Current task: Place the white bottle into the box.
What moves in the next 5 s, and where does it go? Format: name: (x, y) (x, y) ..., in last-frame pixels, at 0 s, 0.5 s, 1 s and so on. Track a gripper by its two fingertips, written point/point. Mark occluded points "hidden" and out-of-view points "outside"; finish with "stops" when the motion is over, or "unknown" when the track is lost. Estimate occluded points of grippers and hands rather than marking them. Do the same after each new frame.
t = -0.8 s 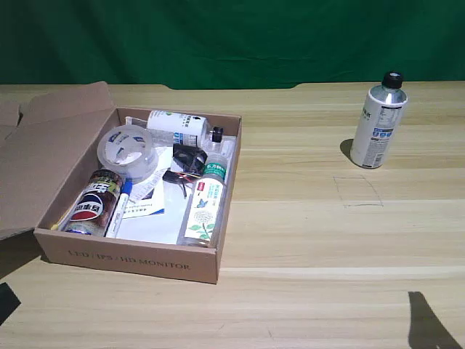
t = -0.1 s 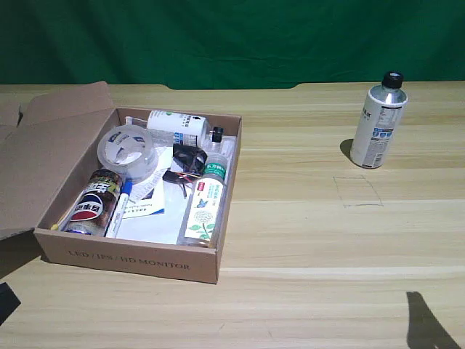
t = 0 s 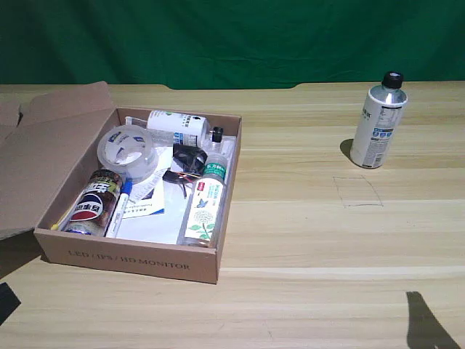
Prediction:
white bottle with black cap: (378, 124) (378, 124) (378, 124) (378, 124) (378, 124) (378, 124) (378, 124) (378, 124) (379, 123) (375, 115) (313, 134)
gripper: outside outside outside (444, 147)/outside (395, 107)/(441, 105) (366, 103)/(405, 105) (365, 114)/(403, 116) (361, 122)/(398, 124) (357, 130)/(391, 132) (364, 129)/(393, 132) (254, 88)/(283, 82)

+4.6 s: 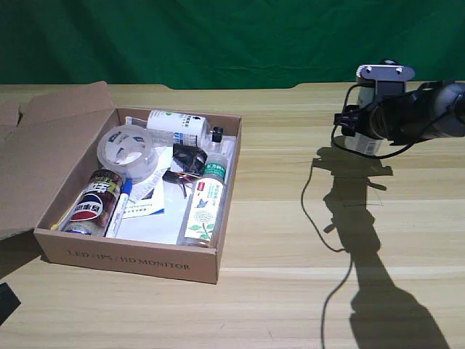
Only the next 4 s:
white bottle with black cap: (373, 112) (289, 142) (206, 172) (138, 197) (128, 201) stops
gripper: (351, 121)/(380, 122) (190, 101)/(219, 91) (118, 195)/(145, 178) (113, 167)/(150, 146) outside outside outside outside outside

